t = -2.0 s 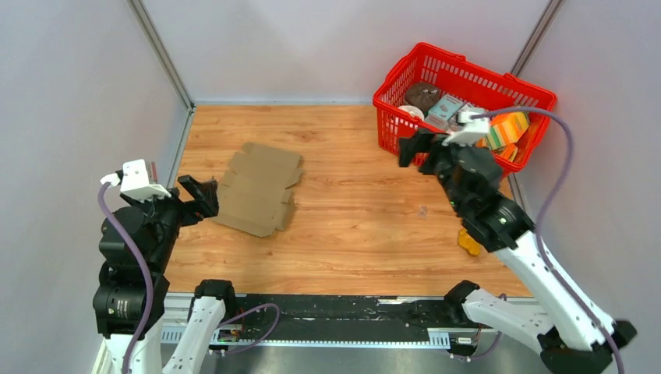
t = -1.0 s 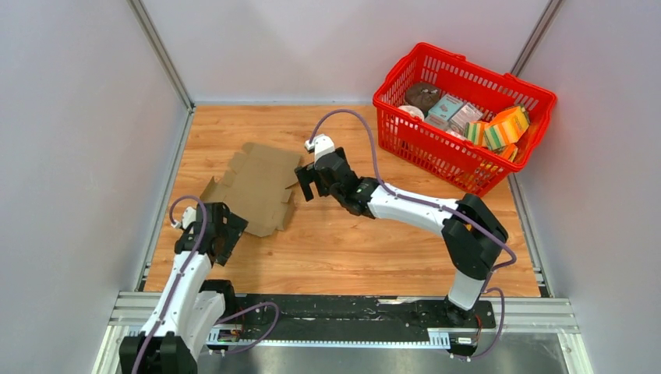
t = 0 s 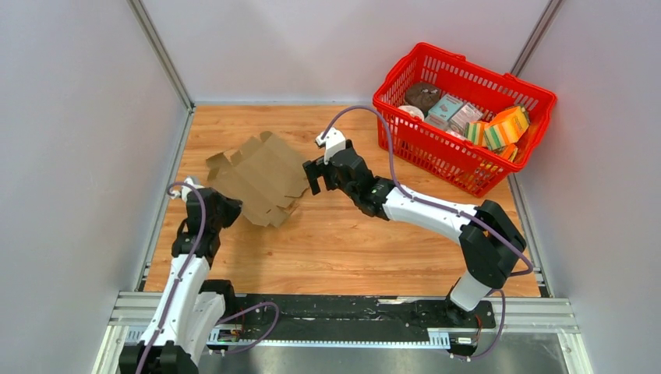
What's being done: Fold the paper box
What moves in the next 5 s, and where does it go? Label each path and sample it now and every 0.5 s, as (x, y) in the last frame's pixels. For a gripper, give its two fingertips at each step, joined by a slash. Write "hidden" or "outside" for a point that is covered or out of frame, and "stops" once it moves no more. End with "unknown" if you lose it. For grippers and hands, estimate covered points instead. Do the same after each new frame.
brown cardboard box blank: (261, 180) (289, 189) (306, 202) (313, 206) (309, 206) (301, 189) (293, 180) (290, 177) (290, 178) (294, 180) (315, 185)
robot's left gripper: (239, 202)/(239, 202) (253, 195)/(253, 195) (269, 201)/(269, 201) (276, 203)/(276, 203) (271, 201)/(275, 201) (235, 193)/(256, 189) (232, 196)/(254, 190) (233, 183)/(254, 176) (246, 167)/(259, 165) (251, 165)/(251, 165) (268, 182)/(268, 182)
robot's right gripper: (310, 175)/(337, 161) (301, 173)/(318, 147) (299, 169)/(314, 144) (303, 158)/(312, 145) (317, 163)/(317, 163) (335, 155)/(335, 155) (335, 157)/(335, 157) (340, 161)/(341, 160) (339, 161)/(339, 161) (340, 165)/(345, 161) (330, 148)/(343, 132)

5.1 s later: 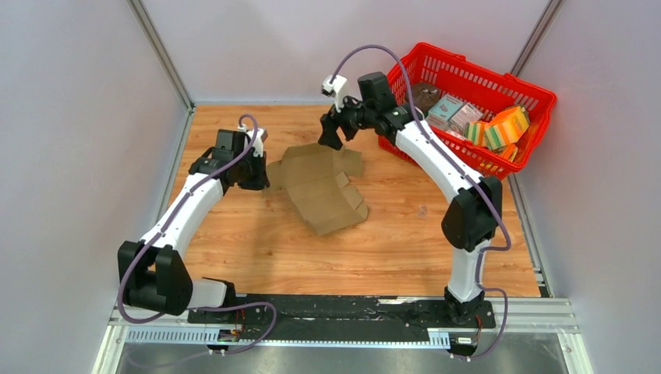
brown cardboard box blank: (319, 186) (321, 191) (323, 198) (319, 211) stops
robot's left gripper: (269, 185)/(269, 185) (270, 188)/(270, 188) (272, 191)/(272, 191) (264, 188)/(268, 190) (281, 154)/(281, 154) (302, 149)/(302, 149) (311, 162)/(311, 162) (296, 180)/(299, 181) (281, 181)/(281, 181) (291, 190)/(291, 190) (303, 193)/(303, 193)
robot's right gripper: (322, 141)/(333, 124) (309, 164)/(313, 147) (308, 161)/(309, 158) (320, 171)/(320, 171) (324, 167)/(324, 167) stops

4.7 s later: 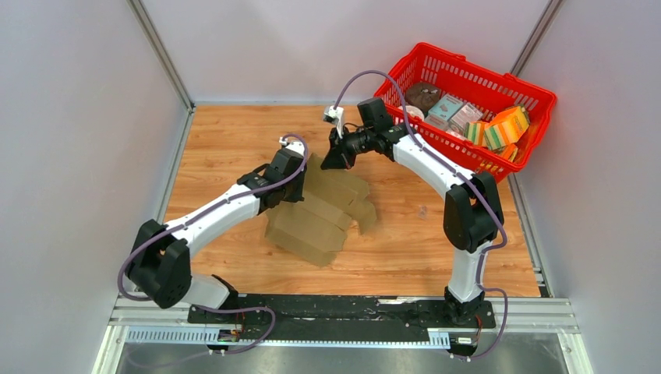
brown cardboard box blank: (317, 211) (321, 213) (323, 214) (325, 215) (327, 217) (329, 222) (329, 228) (330, 230) (332, 227) (335, 225) (342, 217)
robot's left gripper: (298, 192)/(298, 192) (299, 190)/(304, 191) (296, 154)/(309, 156) (306, 157)/(316, 160) (311, 162)/(311, 162) (303, 180)/(303, 180) (300, 183)/(300, 183) stops
robot's right gripper: (322, 166)/(322, 166) (325, 167)/(325, 167) (326, 169)/(326, 169) (326, 170)/(326, 170) (327, 169)/(327, 168) (336, 149)/(354, 143) (325, 174)/(345, 182) (325, 182)/(341, 197) (322, 179)/(330, 194) (325, 176)/(330, 188) (328, 176)/(329, 178)

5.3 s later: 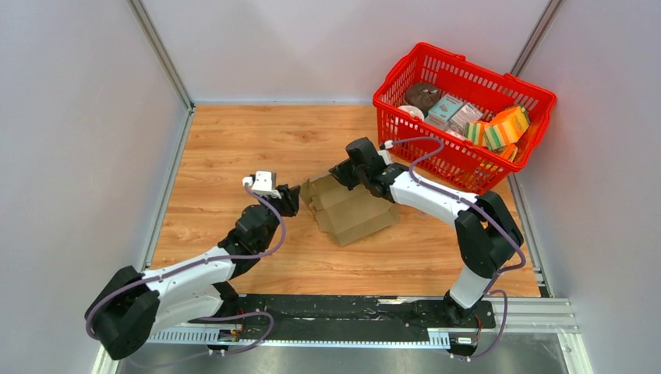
brown cardboard box blank: (350, 207) (356, 197) (360, 198) (364, 199) (366, 200) (367, 202) (366, 203) (365, 204) (364, 205) (362, 207) (358, 212)
robot's left gripper: (288, 184)/(298, 185) (278, 190)/(291, 188) (304, 187)/(314, 188) (315, 188)/(324, 190) (324, 189)/(331, 190) (321, 192)/(331, 194) (319, 198)/(329, 200) (322, 196)/(331, 197) (324, 190)/(324, 190) (318, 191)/(318, 191) (318, 191)/(318, 191)
robot's right gripper: (333, 170)/(333, 170) (339, 164)/(339, 164) (341, 165)/(341, 165) (341, 166)/(341, 166) (340, 169)/(340, 169) (342, 171)/(342, 171) (343, 176)/(343, 176) (343, 177)/(343, 177) (344, 176)/(345, 176) (341, 178)/(341, 178) (342, 183)/(342, 183)

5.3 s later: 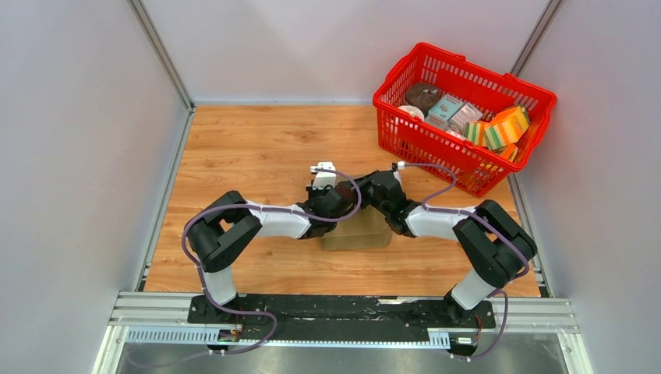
robot's right gripper: (340, 184)/(340, 184) (341, 184)/(344, 189) (361, 175)/(383, 181) (362, 182)/(380, 184) (368, 184)/(370, 186) (370, 182)/(382, 187) (384, 193)/(384, 193) (377, 195)/(377, 195) (367, 197)/(367, 197) (377, 217)/(377, 217) (384, 210)/(394, 211)

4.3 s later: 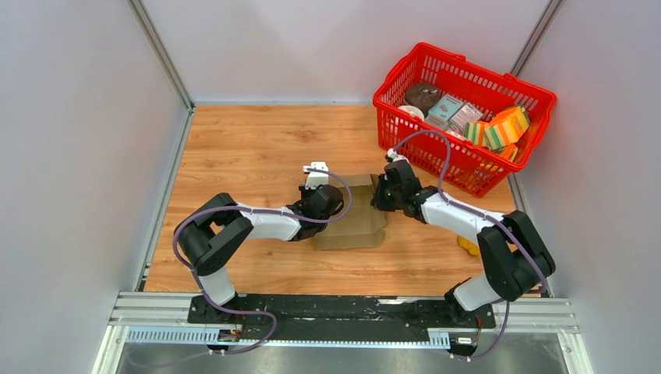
robot's right gripper: (372, 203)/(372, 203) (380, 215)/(385, 216) (384, 201)/(393, 200) (385, 197)/(385, 197) (373, 202)/(373, 202) (373, 206)/(379, 205) (386, 201)/(401, 198) (370, 197)/(382, 189) (362, 189)/(373, 182) (366, 183)/(367, 183) (363, 187)/(374, 186)

